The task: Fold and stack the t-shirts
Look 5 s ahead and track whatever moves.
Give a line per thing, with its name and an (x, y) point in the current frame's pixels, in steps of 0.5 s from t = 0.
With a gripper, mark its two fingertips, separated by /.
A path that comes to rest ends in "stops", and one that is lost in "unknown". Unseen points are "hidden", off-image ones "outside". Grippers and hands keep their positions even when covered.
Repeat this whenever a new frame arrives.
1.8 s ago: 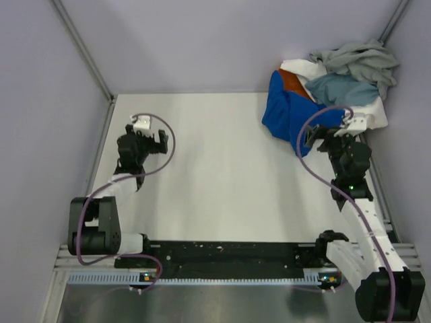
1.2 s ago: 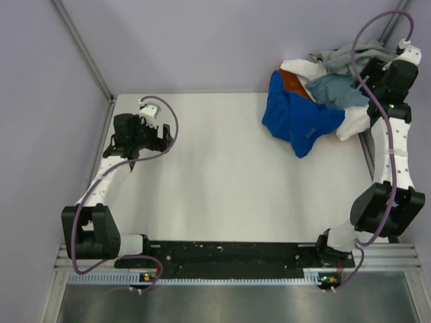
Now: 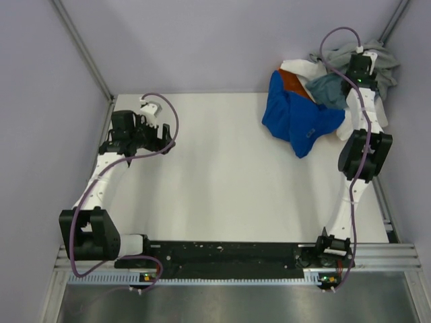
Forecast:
grey-blue t-shirt: (342, 91) (331, 92) (319, 93) (307, 94) (212, 157) (179, 184) (181, 183) (181, 183) (181, 183) (183, 182) (210, 178)
royal blue t-shirt: (297, 116) (291, 120) (283, 125) (276, 129) (281, 125) (281, 124) (287, 112) (294, 110) stops
white floral-print t-shirt: (343, 101) (341, 109) (338, 117) (335, 126) (336, 122) (337, 118) (345, 102) (348, 99) stops
orange laundry basket: (327, 98) (325, 104) (324, 110) (322, 117) (323, 114) (324, 112) (329, 101) stops
robot's left gripper: (158, 137)/(175, 143) (159, 137)/(175, 143) (157, 133)/(174, 141) (166, 132)/(182, 144) (126, 118)/(151, 124) (127, 137)/(150, 144) (148, 145)/(167, 156) (170, 167)/(182, 185) (154, 181)/(168, 198) (147, 195)/(154, 202) (142, 172)/(142, 172)
robot's right gripper: (351, 93)/(363, 95) (359, 90)/(359, 90) (368, 16)/(369, 16) outside (196, 93)/(203, 78) (263, 162)/(264, 162) (322, 129)/(322, 130) (305, 133)/(327, 137) (213, 184)/(229, 174) (193, 204)/(194, 203) (229, 161)/(230, 161)

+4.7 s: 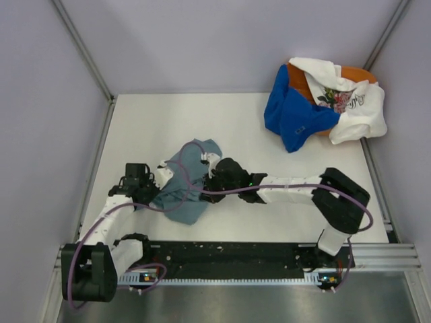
grey-blue t-shirt: (185, 182) (226, 176) (213, 162) (197, 151) (194, 145) (197, 145) (197, 145) (197, 145) (197, 143) (199, 142) (213, 137)
robot's left gripper: (150, 196)/(150, 196) (135, 162)/(135, 162) (133, 169)/(133, 169) (122, 146)/(122, 146) (121, 130)/(142, 138) (143, 168)/(155, 182) (148, 178)/(157, 192) (147, 179)/(147, 179) (146, 176)/(146, 176) (142, 167)/(142, 167) (107, 114)/(107, 114)
robot's right gripper: (201, 196)/(201, 196) (242, 149)/(243, 148) (253, 117)/(254, 116) (228, 105)/(228, 105) (229, 103)/(246, 94) (229, 180)/(237, 166) (227, 185)/(231, 178) (227, 184)/(233, 175) (210, 200)/(220, 181) (224, 176)/(224, 176) (287, 102)/(288, 102)

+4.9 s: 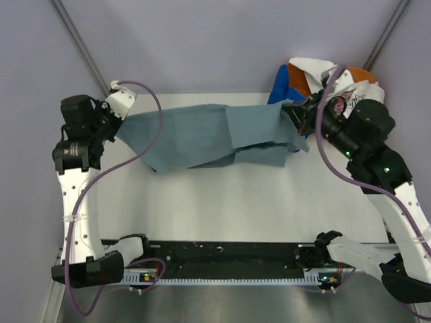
grey-blue t-shirt: (212, 135) (217, 154) (192, 118) (201, 131) (210, 144) (208, 161) (206, 163) (205, 164) (205, 168) stops
robot's left gripper: (113, 119)/(113, 119) (81, 110)/(81, 110) (72, 53)/(72, 53) (35, 28)/(35, 28) (13, 78)/(13, 78) (93, 104)/(93, 104) (122, 120)/(122, 120) (122, 123)/(122, 123) (125, 137)/(125, 137) (150, 131)/(157, 142) (229, 152)/(230, 162)
robot's right gripper: (283, 104)/(284, 104) (293, 106)/(293, 105) (261, 22)/(262, 22) (308, 3)/(309, 3) (362, 61)/(363, 60) (272, 80)/(272, 80) (251, 108)/(251, 108) (253, 120)/(253, 120) (250, 128)/(250, 128) (248, 135)/(249, 135) (250, 134)/(250, 134)

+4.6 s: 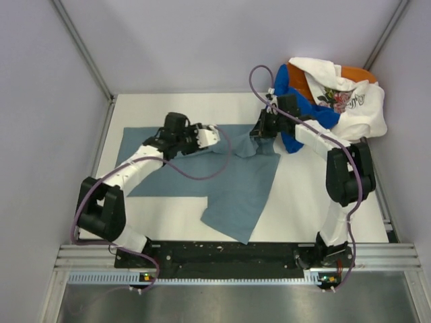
robot's left gripper: (193, 134)/(196, 145) (233, 156)/(233, 165) (238, 151)/(238, 158) (238, 156)/(239, 161) (237, 155)/(237, 155) (235, 156)/(235, 157) (236, 154)/(236, 155) (234, 156)/(234, 156) (228, 158)/(228, 158) (222, 166)/(222, 166) (217, 164)/(217, 164)
robot's right gripper: (249, 136)/(250, 136) (250, 133)/(250, 133) (250, 134)/(251, 134) (251, 133)/(251, 133) (251, 133)/(251, 133) (252, 132)/(253, 132) (252, 133)/(253, 133) (254, 133)/(254, 133) (254, 145)/(255, 145) (255, 154)/(262, 154) (261, 165)/(265, 165)

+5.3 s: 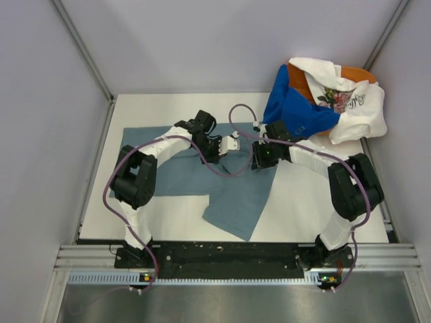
robot's left gripper: (218, 163)/(218, 163) (218, 163)/(218, 163) (218, 163)/(218, 163) (218, 163)/(218, 163) (217, 164)/(217, 164) (214, 165)/(214, 165) (210, 164)/(210, 164) (208, 169)/(207, 172) (198, 172)/(199, 176) (199, 171)/(200, 177) (212, 171)/(213, 176)
robot's right gripper: (253, 168)/(258, 167) (252, 169)/(257, 168) (253, 167)/(259, 165) (256, 166)/(257, 166) (255, 173)/(255, 173) (251, 174)/(258, 171) (253, 159)/(263, 158) (258, 154)/(258, 154) (256, 150)/(264, 149) (247, 156)/(257, 153) (248, 173)/(256, 173)

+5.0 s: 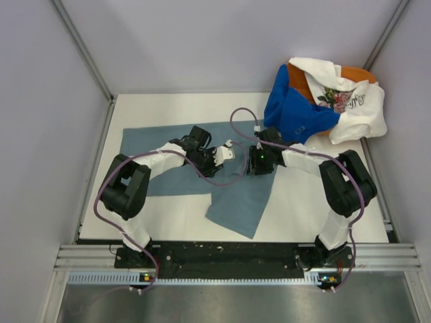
robot's left gripper: (212, 171)/(213, 176) (214, 171)/(215, 173) (213, 176)/(213, 176) (213, 179)/(213, 179) (215, 175)/(216, 178) (214, 177)/(215, 180) (212, 177)/(213, 180) (196, 170)/(198, 177) (124, 184)/(128, 192) (117, 196)/(121, 204) (120, 197)/(120, 197)
robot's right gripper: (248, 173)/(256, 174) (250, 174)/(251, 174) (252, 175)/(253, 175) (256, 183)/(260, 182) (252, 178)/(256, 178) (253, 176)/(253, 176) (255, 183)/(256, 183) (259, 186)/(267, 185) (239, 206)/(248, 189) (251, 252)/(245, 232) (246, 245)/(244, 243)

